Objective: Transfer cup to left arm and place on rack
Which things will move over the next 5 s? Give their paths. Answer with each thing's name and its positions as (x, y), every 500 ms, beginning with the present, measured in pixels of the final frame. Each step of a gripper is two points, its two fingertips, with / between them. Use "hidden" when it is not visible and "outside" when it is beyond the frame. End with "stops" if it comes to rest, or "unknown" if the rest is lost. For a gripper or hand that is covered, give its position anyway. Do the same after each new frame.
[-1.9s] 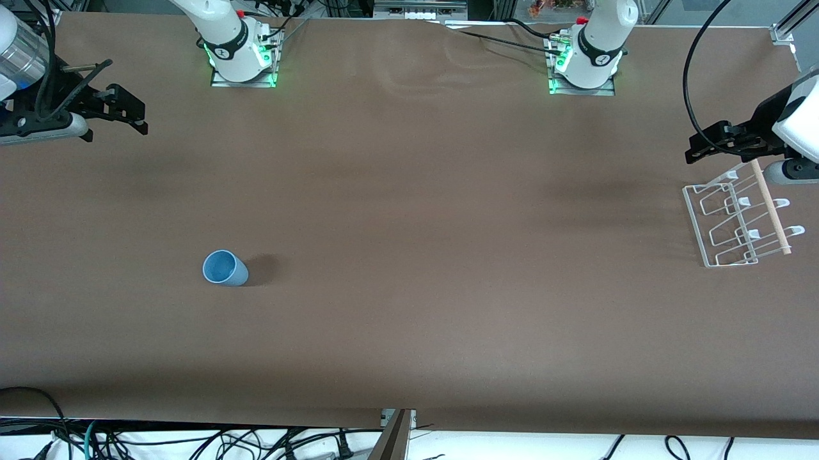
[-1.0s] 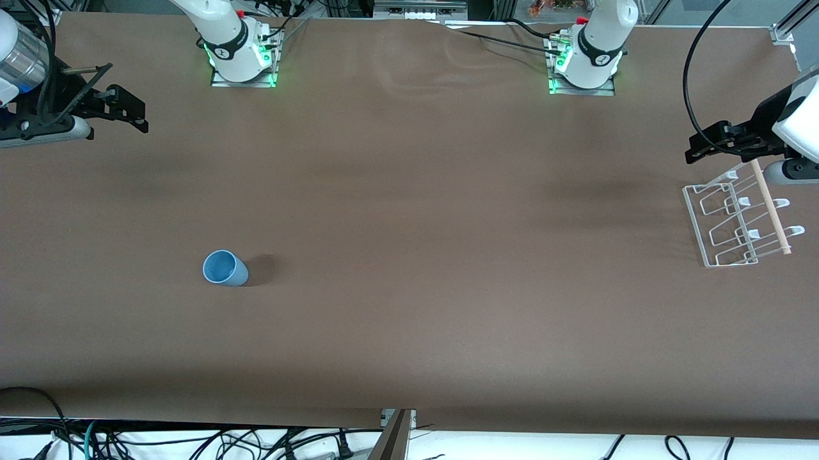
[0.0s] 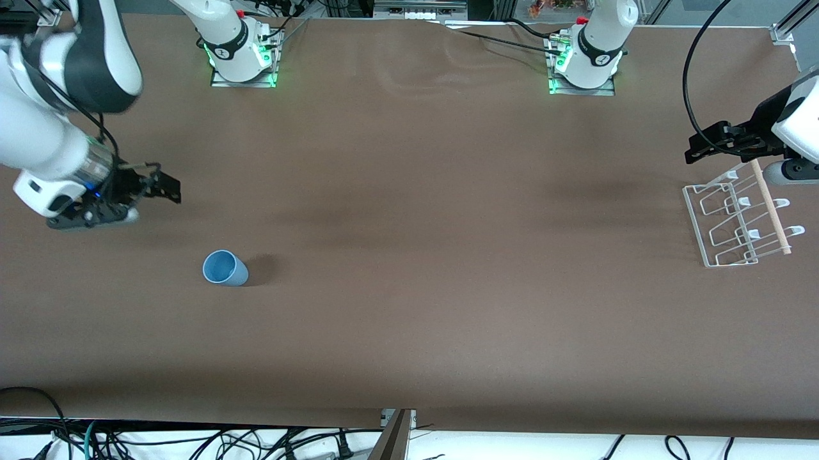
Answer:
blue cup: (225, 268) (225, 268) (226, 268) (228, 268) (241, 267) (274, 263) (362, 229) (419, 195) (449, 183) stops
robot's left gripper: (688, 158)/(738, 157) (695, 159)/(745, 156) (696, 162)/(746, 159) (698, 163)/(747, 160) (684, 165)/(731, 163) (636, 170)/(671, 184) (588, 183)/(620, 218) (543, 204)/(569, 247) (524, 195)/(539, 241) (489, 174)/(494, 218) (468, 173)/(473, 216)
robot's right gripper: (134, 205)/(177, 200) (157, 239)/(196, 235) (175, 263)/(210, 260) (189, 269)/(218, 267) (225, 268)/(229, 268) (255, 264)/(256, 264) (357, 224)/(359, 225) (405, 193)/(406, 193) (444, 176)/(445, 177) stops

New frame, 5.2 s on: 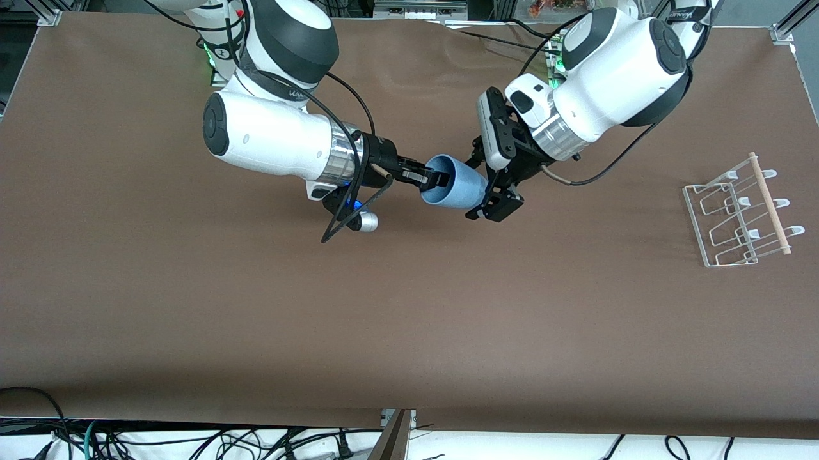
blue cup: (454, 183) (454, 182) (453, 180) (488, 189) (531, 201) (589, 212) (700, 221) (769, 230) (780, 235) (782, 237) (790, 239)
robot's left gripper: (463, 173)/(470, 215) (457, 181)/(464, 213) (456, 181)/(464, 212) (460, 182)/(467, 213) (495, 190)/(502, 222) (598, 198)/(608, 231) (726, 203)/(741, 234) (800, 205)/(813, 237) (796, 223)/(799, 253) (812, 225)/(810, 255) (817, 230)/(813, 258)
robot's right gripper: (445, 179)/(446, 180) (446, 177)/(447, 178) (446, 177)/(448, 177) (436, 175)/(450, 182) (373, 164)/(401, 178) (246, 142)/(281, 157) (145, 161)/(181, 175) (107, 174)/(150, 183) (91, 170)/(138, 175) (83, 161)/(130, 161) (92, 157)/(141, 154)

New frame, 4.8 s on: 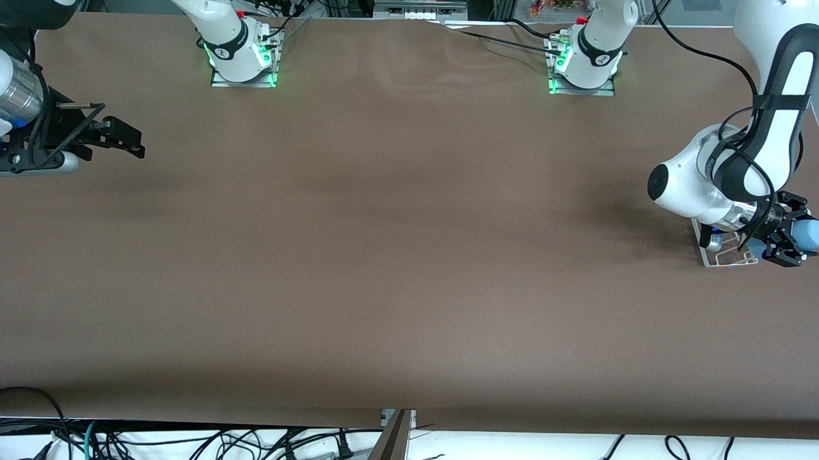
blue cup: (792, 238) (787, 241) (783, 241) (772, 241) (736, 241) stops
robot's left gripper: outside/(817, 256) (815, 232)/(810, 260) (812, 231)/(806, 259) (806, 228)/(799, 262) (804, 225)/(799, 264) (807, 207)/outside (748, 200)/(799, 231) (699, 182)/(754, 192) (722, 174)/(776, 177) (710, 172)/(763, 172) (704, 167)/(757, 167)
robot's right gripper: (92, 156)/(140, 154) (93, 157)/(142, 154) (103, 158)/(153, 153) stops

